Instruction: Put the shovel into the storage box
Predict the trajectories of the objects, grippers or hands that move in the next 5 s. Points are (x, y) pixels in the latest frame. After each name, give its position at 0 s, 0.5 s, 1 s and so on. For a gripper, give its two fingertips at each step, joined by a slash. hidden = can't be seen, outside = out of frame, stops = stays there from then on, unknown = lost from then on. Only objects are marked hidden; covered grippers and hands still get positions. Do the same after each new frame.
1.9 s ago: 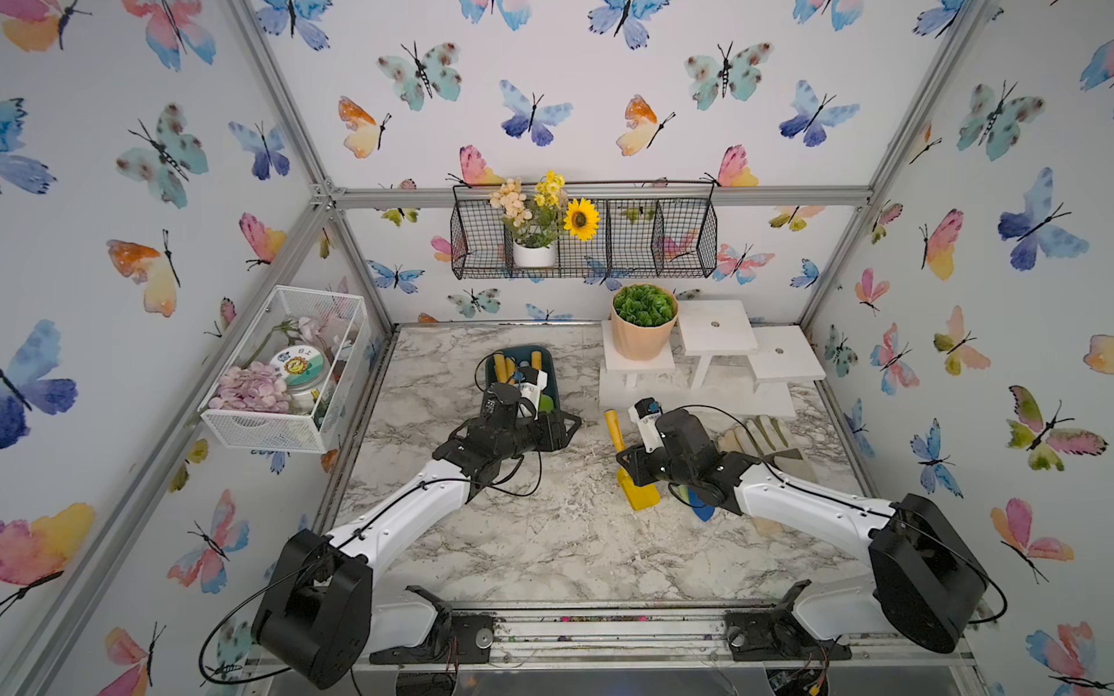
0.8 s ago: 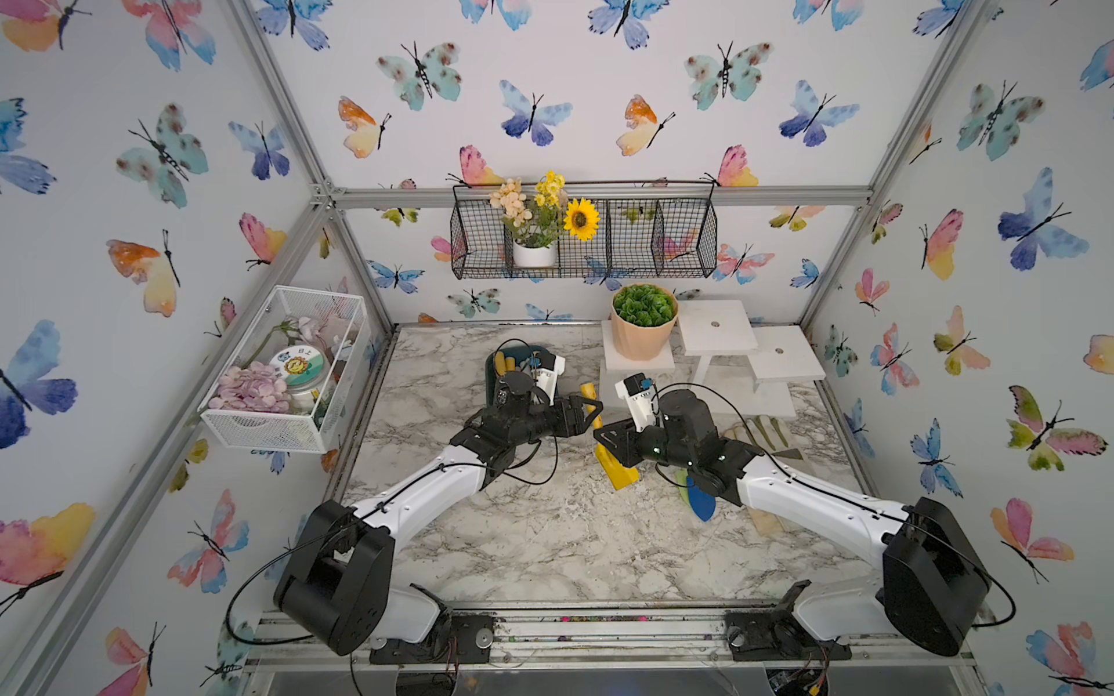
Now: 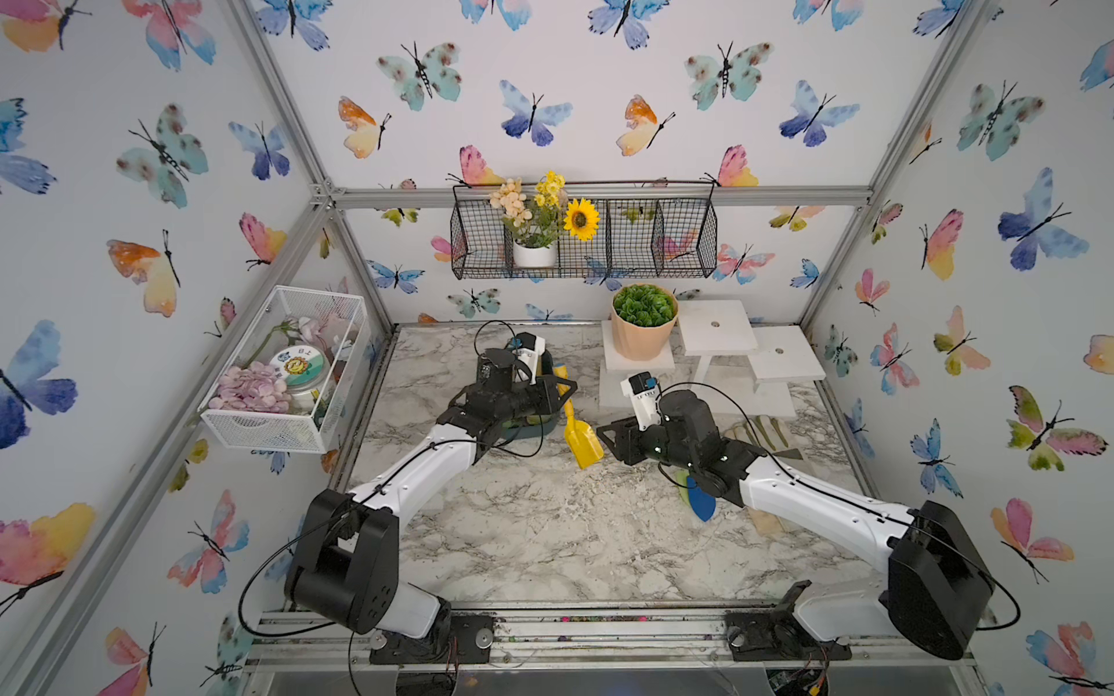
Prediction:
yellow plastic shovel: (578, 423) (531, 391) stops
left gripper: (573, 381)/(578, 386) (524, 357)/(529, 362) (526, 347)/(531, 352) (530, 350)/(535, 357) (512, 348)/(519, 361) (511, 353)/(521, 368) (534, 379)/(545, 395) (573, 414)/(583, 426) (580, 423)/(588, 435) stops
right gripper: (595, 435)/(606, 425) (604, 437)/(614, 426) (613, 442)/(623, 432) (614, 445)/(624, 434) (614, 445)/(625, 435) (615, 445)/(626, 435) (625, 449)/(635, 437) (651, 452)/(660, 435) (667, 463)/(672, 438) (668, 466)/(673, 442) (668, 467)/(673, 449)

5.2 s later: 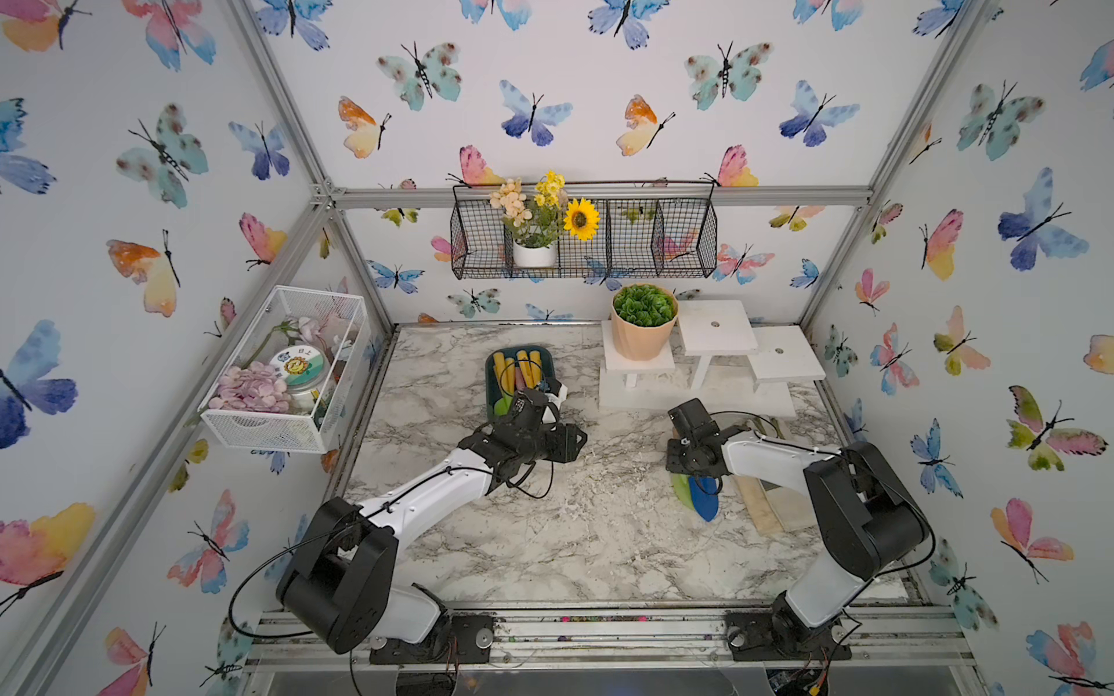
light green shovel with wooden handle: (679, 473) (676, 475) (659, 468) (637, 459) (621, 450) (619, 443) (618, 442) (581, 422) (533, 392) (513, 379) (504, 382)
left gripper: (578, 425)/(587, 438) (576, 425)/(585, 438) (573, 416)/(582, 428) (584, 416)/(593, 425) (600, 415)/(610, 423) (614, 409)/(623, 417) (616, 409)/(621, 414) (578, 393)/(583, 398) (531, 367)/(536, 372) (509, 350)/(516, 354) (500, 353)/(507, 354)
right gripper: (667, 465)/(672, 454) (665, 465)/(670, 457) (646, 458)/(651, 452) (623, 450)/(628, 445) (607, 442)/(612, 437) (605, 435)/(611, 429) (602, 433)/(609, 426) (606, 432)/(617, 420) (612, 431)/(622, 420) (615, 435)/(625, 425) (617, 439)/(627, 429)

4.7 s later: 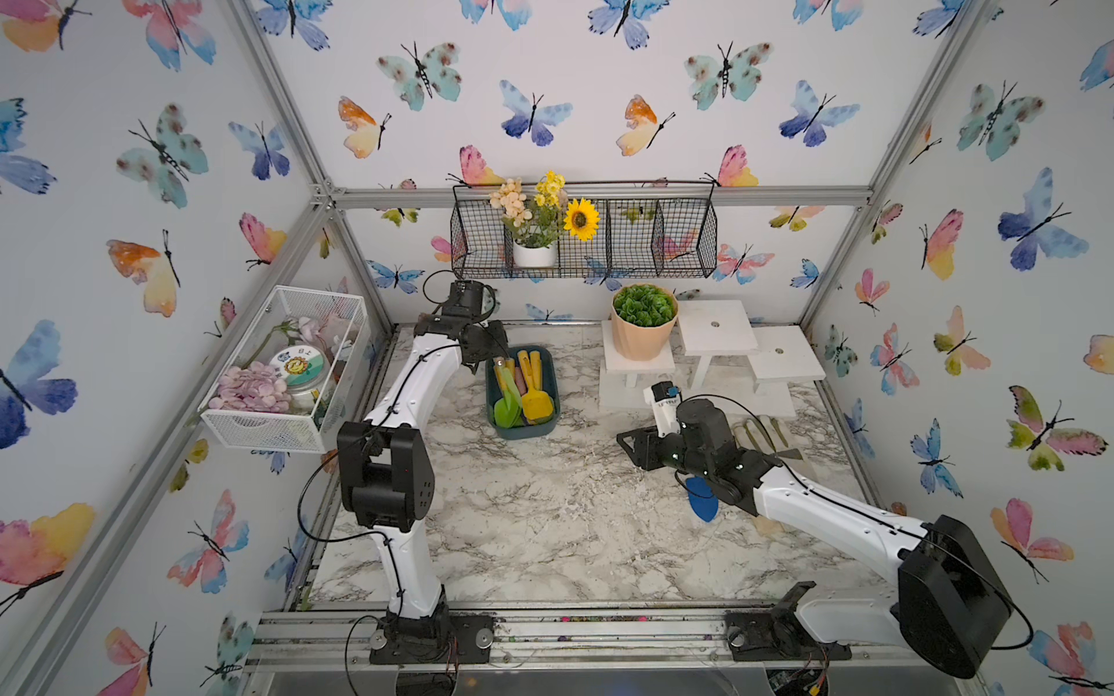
light green shovel with wooden handle: (505, 376) (504, 387) (503, 395) stops
blue shovel with wooden handle: (698, 480) (698, 480) (698, 480) (698, 480) (698, 480) (698, 480) (698, 480) (697, 480) (694, 480) (690, 479) (676, 467)
left gripper: (500, 345)/(507, 346) (501, 361)/(508, 362) (501, 372)/(510, 372) (500, 379)/(520, 378) (552, 403)/(566, 409) (594, 423)/(603, 434) (605, 430)/(614, 442) (603, 429)/(612, 440) (602, 428)/(611, 438) (602, 426)/(611, 437) (589, 411)/(598, 420)
right gripper: (616, 438)/(627, 428) (617, 440)/(628, 429) (618, 440)/(628, 430) (621, 442)/(632, 432) (640, 450)/(649, 435) (660, 457)/(667, 437) (677, 462)/(684, 438) (677, 464)/(683, 443) (677, 465)/(682, 452) (677, 463)/(682, 456) (667, 451)/(672, 446)

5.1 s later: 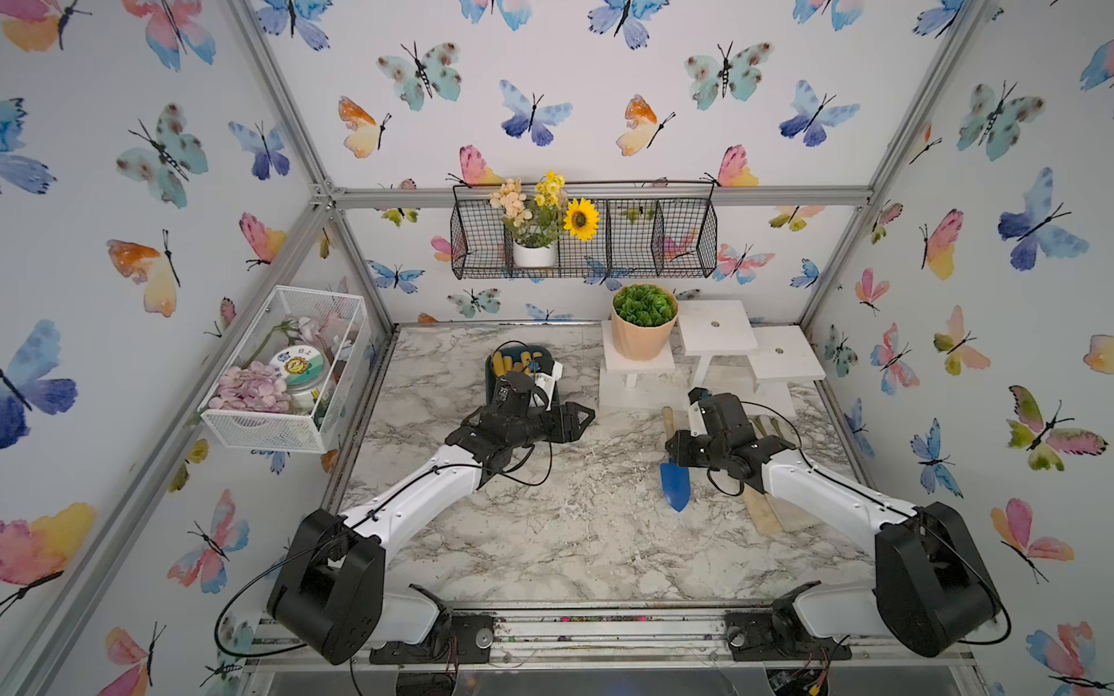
blue shovel with wooden handle: (674, 465) (637, 451) (623, 440) (619, 438) (603, 431) (554, 403) (521, 378) (519, 368) (527, 375) (537, 389) (539, 390)
left gripper: (587, 407)/(595, 416) (595, 404)/(606, 412) (611, 402)/(620, 411) (619, 400)/(625, 405) (607, 396)/(613, 401) (555, 372)/(562, 376) (522, 354)/(529, 356) (520, 351)/(527, 351) (525, 360)/(532, 360) (529, 367)/(546, 363) (519, 374)/(537, 369)
right gripper: (665, 449)/(670, 444) (627, 435)/(632, 430) (614, 425)/(620, 419) (611, 423)/(617, 417) (611, 426)/(621, 415) (617, 426)/(628, 416) (624, 430)/(635, 421) (628, 437)/(639, 426) stops

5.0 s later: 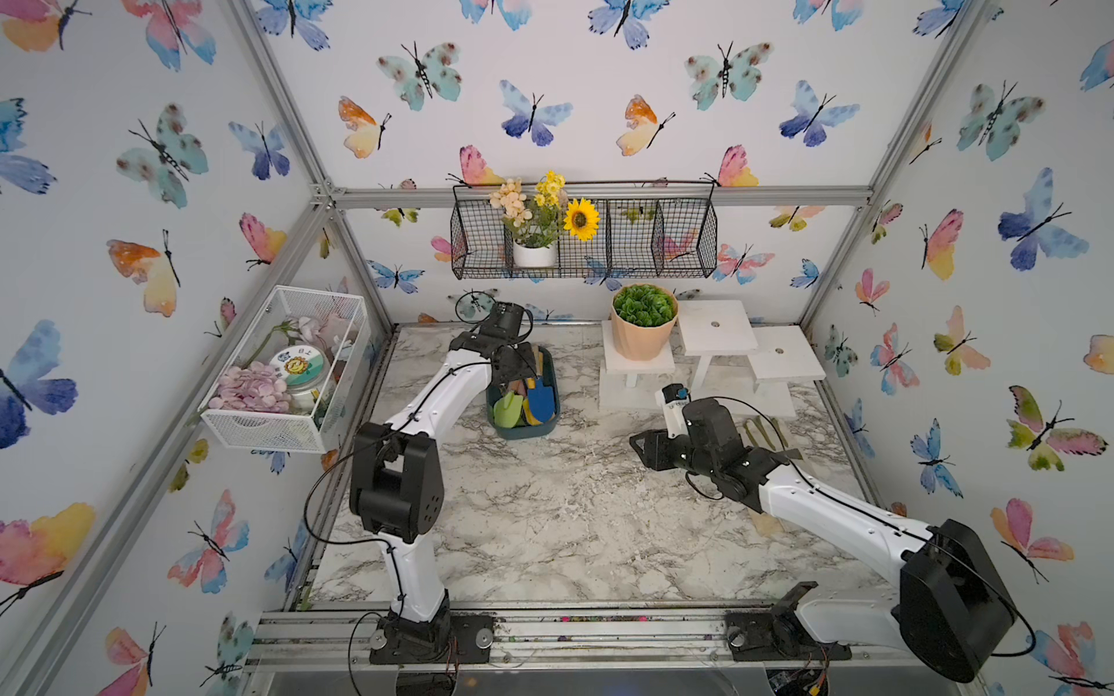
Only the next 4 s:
left gripper: (519, 374)/(536, 369) (502, 388)/(519, 384) (474, 408)/(493, 406) (443, 421)/(472, 418) (415, 431)/(455, 428) (418, 428)/(460, 424) (415, 431)/(459, 427) (410, 434)/(455, 430) (418, 423)/(461, 419)
right gripper: (628, 440)/(639, 430) (638, 427)/(647, 411) (663, 413)/(671, 388) (698, 420)/(719, 404) (731, 429)/(768, 424) (730, 423)/(770, 421) (733, 420)/(775, 421) stops

